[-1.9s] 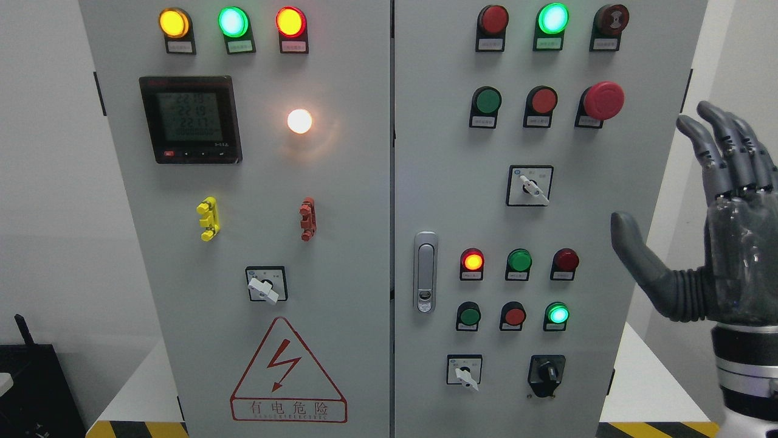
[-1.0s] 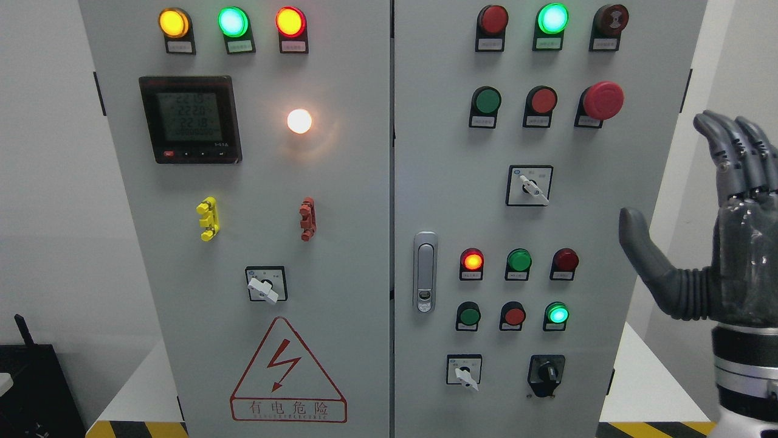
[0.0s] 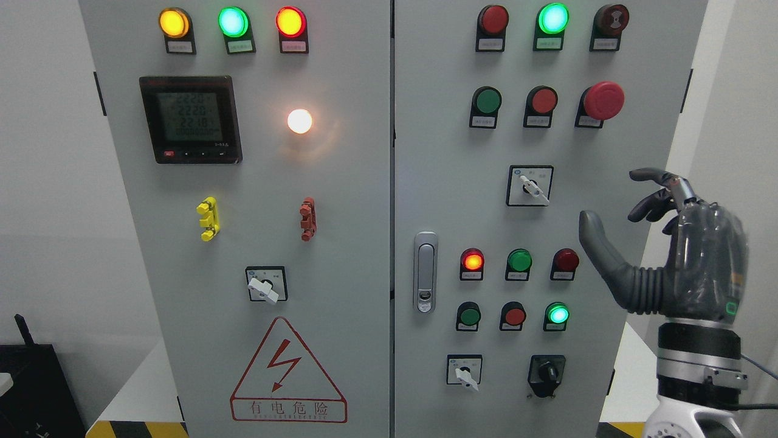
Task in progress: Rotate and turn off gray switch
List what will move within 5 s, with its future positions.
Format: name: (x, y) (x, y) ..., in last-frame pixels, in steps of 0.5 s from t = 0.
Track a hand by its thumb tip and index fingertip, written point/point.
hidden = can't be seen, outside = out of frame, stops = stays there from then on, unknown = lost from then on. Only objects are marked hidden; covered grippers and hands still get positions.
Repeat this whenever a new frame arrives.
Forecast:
gray five-fingered robot hand: (587, 217)/(633, 174) (560, 208)/(607, 180) (541, 201)/(584, 188) (522, 200)/(561, 193) (512, 199)/(551, 191) (512, 197)/(550, 189) (512, 197)/(550, 191) (513, 197)/(550, 191) (514, 196)/(550, 190) stops

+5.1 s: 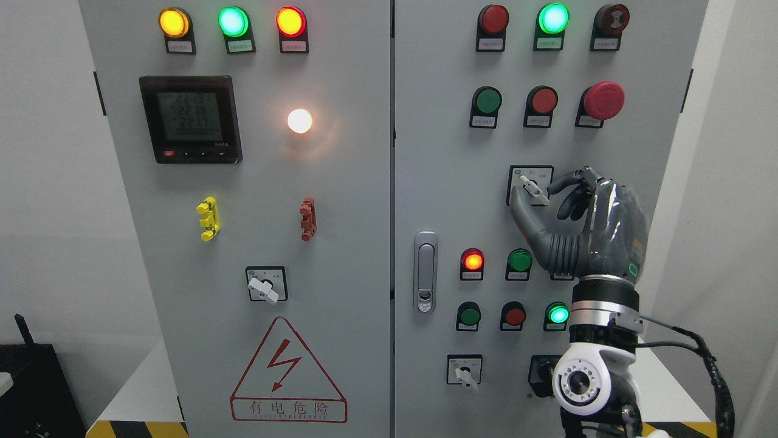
gray five-fingered robot hand: (517, 191)/(551, 190) (517, 191)/(549, 191) (518, 190)/(548, 192) (518, 188)/(548, 192) (519, 188)/(547, 192) (520, 187)/(547, 192) (521, 186)/(546, 192) (524, 183)/(546, 192) stops

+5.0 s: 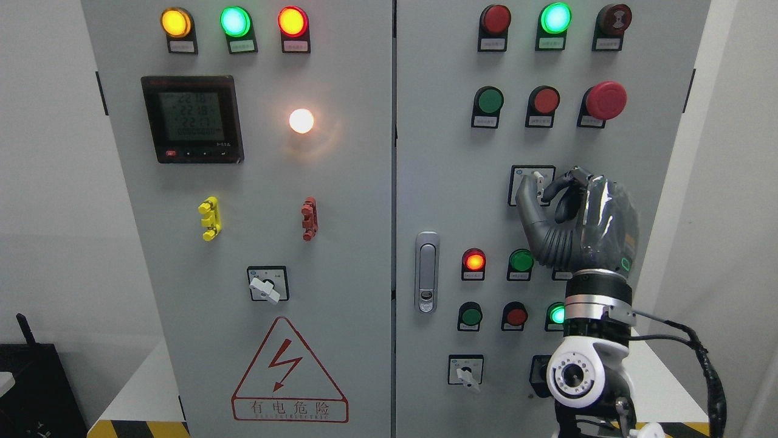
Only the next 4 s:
gray five-fingered robot hand: (529, 180)/(545, 197) (519, 183)/(545, 197) (519, 184)/(545, 197) (523, 182)/(547, 197) (526, 180)/(550, 197) (535, 181)/(559, 196) (545, 203)/(568, 201) (550, 243)/(584, 206) (556, 282)/(601, 212)

